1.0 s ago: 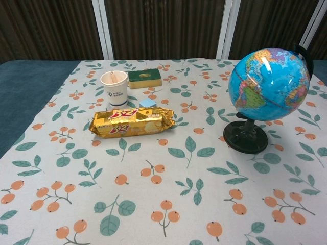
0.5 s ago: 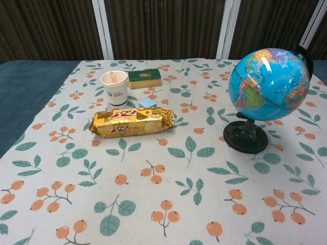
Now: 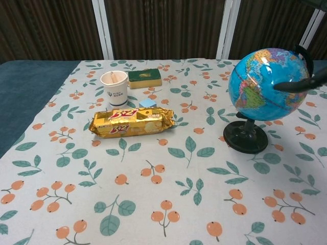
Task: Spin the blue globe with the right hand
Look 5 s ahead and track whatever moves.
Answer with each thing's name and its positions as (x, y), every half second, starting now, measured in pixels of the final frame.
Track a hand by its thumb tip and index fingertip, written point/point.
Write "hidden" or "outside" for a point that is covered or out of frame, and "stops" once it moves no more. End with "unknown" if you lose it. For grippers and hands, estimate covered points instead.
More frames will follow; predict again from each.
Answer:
right robot hand: (274, 87)/(289, 0) (261, 80)/(267, 0) (272, 82)/(267, 4) (289, 89)/(279, 16) (299, 92)/(288, 23) (315, 94)/(302, 24) (307, 89)/(289, 9) (292, 88)/(274, 9) (300, 93)/(283, 21) (313, 94)/(297, 30) (326, 96)/(313, 33)

